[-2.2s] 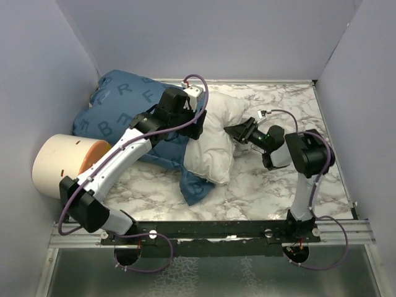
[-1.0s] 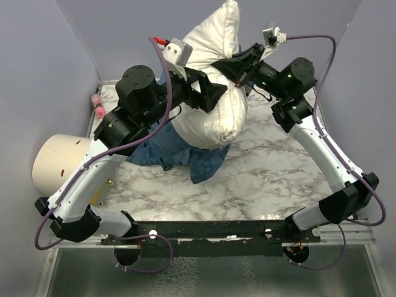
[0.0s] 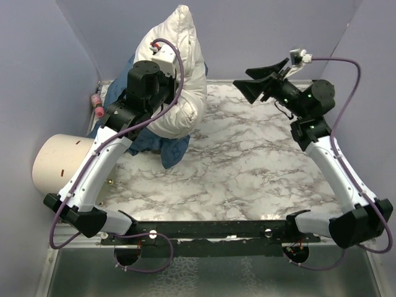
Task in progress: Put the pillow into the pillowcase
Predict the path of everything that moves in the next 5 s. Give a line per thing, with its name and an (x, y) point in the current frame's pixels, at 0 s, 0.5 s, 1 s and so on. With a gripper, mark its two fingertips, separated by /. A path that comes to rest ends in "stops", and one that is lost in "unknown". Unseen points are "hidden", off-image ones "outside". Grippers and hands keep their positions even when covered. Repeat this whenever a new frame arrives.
white pillow: (162, 90) (165, 93) (164, 94) (166, 104) (160, 101) (153, 106) (148, 105) (146, 106) (146, 107) (152, 104) (182, 92)
blue printed pillowcase: (147, 113) (148, 114) (148, 114) (147, 116) (145, 103) (134, 101) (132, 107) (131, 108) (131, 110) (140, 109) (175, 107)
robot's left gripper: (175, 84)/(175, 84) (172, 90)/(173, 90) (172, 90)/(172, 91) (180, 99)/(180, 99) (196, 116)/(196, 116) (191, 125)/(191, 125) (174, 109)/(175, 110) (171, 110)/(171, 110) (169, 110)/(169, 110) (168, 107)/(169, 107) (195, 87)/(195, 88)
robot's right gripper: (234, 81)/(245, 71) (202, 105)/(211, 104) (194, 95)/(201, 94) (212, 111)/(213, 111) (247, 120)/(248, 120) (223, 133)/(234, 139) (214, 109)/(221, 114) (195, 112)/(197, 118) (190, 111)/(189, 114) (208, 106)/(208, 106) (219, 91)/(219, 91)

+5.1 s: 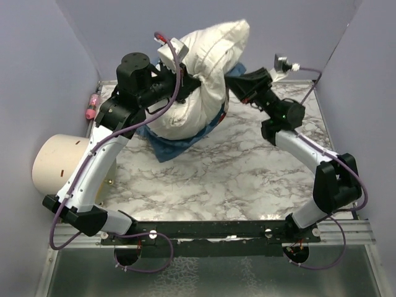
white pillow: (189, 90) (244, 93) (240, 121) (243, 110) (241, 111) (240, 111) (240, 111) (243, 118) (247, 129) (251, 140) (255, 151)
blue printed pillowcase: (183, 106) (272, 99) (252, 118) (246, 99) (241, 99) (240, 99) (240, 99) (246, 109) (255, 125) (263, 138) (272, 152)
robot's left gripper: (201, 81)/(202, 81) (210, 78)/(210, 79) (203, 133)/(204, 133) (211, 137)/(211, 137) (207, 145)/(207, 145) (207, 146)/(207, 146) (208, 147)/(208, 147) (207, 146)/(208, 146) (208, 131)/(208, 131) (198, 133)/(202, 135) (168, 145)/(186, 149)
robot's right gripper: (222, 77)/(222, 76) (197, 29)/(197, 28) (163, 103)/(163, 103) (158, 119)/(161, 113) (208, 129)/(225, 109) (225, 152)/(244, 138) (236, 139)/(257, 128) (231, 148)/(231, 147) (177, 149)/(177, 148) (193, 138)/(193, 137) (210, 126)/(210, 126)

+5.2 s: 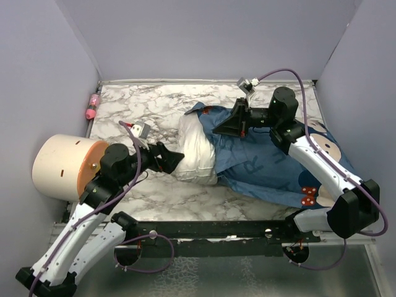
white pillow: (257, 156) (257, 156) (267, 143) (215, 114) (188, 105) (178, 105) (173, 105) (167, 104) stops
blue printed pillowcase: (275, 157) (275, 157) (279, 142) (227, 93) (191, 80) (182, 80) (176, 83) (170, 82) (170, 82) (170, 82) (172, 85)
robot's left gripper: (167, 149)/(184, 155) (177, 159)/(191, 172) (215, 149)/(216, 150) (196, 123)/(197, 124) (181, 123)/(182, 123) (172, 119)/(173, 119) (161, 121)/(162, 120) (144, 118)/(145, 117) stops
robot's right gripper: (213, 129)/(213, 128) (214, 129)/(214, 129) (192, 115)/(192, 115) (153, 113)/(153, 113) (155, 126)/(155, 126) (138, 134)/(138, 133) (155, 142)/(158, 125) (187, 133)/(200, 117) (179, 134)/(188, 126) (178, 130)/(185, 125) (179, 123)/(184, 118)

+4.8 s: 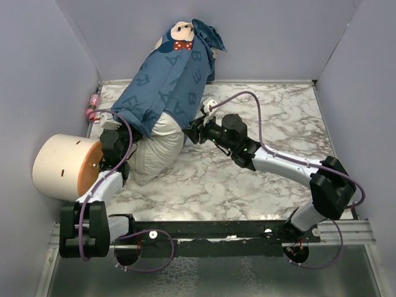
white pillow: (167, 104) (172, 106) (177, 108) (186, 114) (215, 132) (223, 137) (228, 139) (223, 134) (185, 109) (183, 104) (183, 104)
blue printed pillowcase: (170, 82) (177, 90) (184, 98) (196, 108) (228, 131) (242, 136) (249, 139) (242, 133) (194, 98) (191, 93) (191, 93)
robot's left gripper: (145, 119)/(146, 118) (145, 119)/(146, 118) (141, 118)/(142, 117) (147, 119)/(148, 118) (171, 117)/(172, 117) (157, 125)/(170, 120) (144, 139)/(162, 138) (183, 152)/(185, 152) (186, 130)/(186, 130) (181, 131)/(181, 130) (180, 130)/(180, 130)
robot's right gripper: (182, 128)/(189, 122) (177, 122)/(178, 121) (162, 136)/(162, 135) (157, 152)/(157, 151) (147, 119)/(147, 119) (184, 115)/(184, 115) (188, 112)/(188, 112) (180, 106)/(180, 105) (156, 111)/(156, 110) (188, 125)/(194, 112) (197, 134)/(207, 125)

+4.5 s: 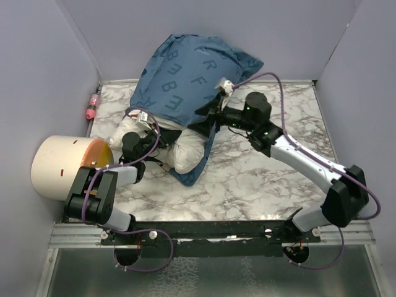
white pillow: (183, 104) (183, 104) (184, 105) (192, 109) (197, 111) (197, 111) (197, 110) (196, 110) (190, 110) (188, 112) (218, 123)
blue printed pillowcase: (191, 93) (191, 93) (193, 95) (202, 105) (206, 106) (206, 106) (206, 106) (205, 106) (199, 106) (197, 110) (229, 122)
robot's left gripper: (181, 131)/(181, 130) (180, 130)/(180, 130) (180, 127)/(180, 127) (177, 119)/(178, 119) (181, 131)/(181, 131) (182, 130)/(182, 130) (183, 127)/(184, 127) (184, 128)/(184, 128) (185, 125)/(185, 125) (186, 127)/(186, 127) (185, 131)/(185, 131)
robot's right gripper: (187, 126)/(193, 113) (197, 134)/(207, 125) (198, 131)/(199, 131) (172, 126)/(172, 125) (227, 99)/(238, 91) (228, 99)/(229, 99) (203, 105)/(213, 96) (232, 100)/(244, 99) (228, 100)/(228, 100) (209, 117)/(212, 115) (194, 152)/(201, 136)

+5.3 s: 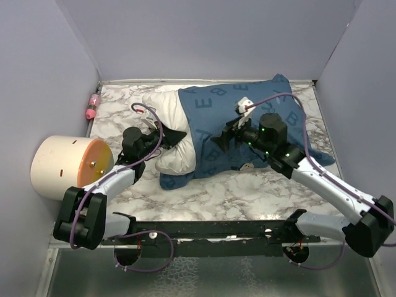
white pillow: (228, 129) (233, 127) (239, 125) (244, 124) (250, 123) (251, 123) (257, 119) (259, 116) (266, 114) (271, 111) (260, 112)
blue printed pillowcase: (244, 129) (250, 125) (254, 124) (262, 123) (269, 121) (271, 121) (275, 119) (277, 116) (283, 114) (285, 111) (269, 111)
robot's left gripper: (186, 133)/(186, 133) (193, 134)/(193, 134) (198, 134)/(198, 134) (199, 130)/(204, 131) (177, 139)/(193, 150) (201, 149)/(211, 172) (214, 140)/(214, 141) (215, 133)/(216, 133) (227, 136)/(227, 136) (228, 138)/(229, 139) (210, 106)/(211, 106)
robot's right gripper: (210, 138)/(224, 125) (200, 164)/(209, 155) (203, 156)/(204, 155) (216, 138)/(217, 138) (227, 134)/(227, 134) (226, 136)/(227, 136) (224, 131)/(224, 131) (236, 142)/(245, 129) (237, 164)/(251, 163) (229, 158)/(230, 158) (186, 105)/(187, 105)

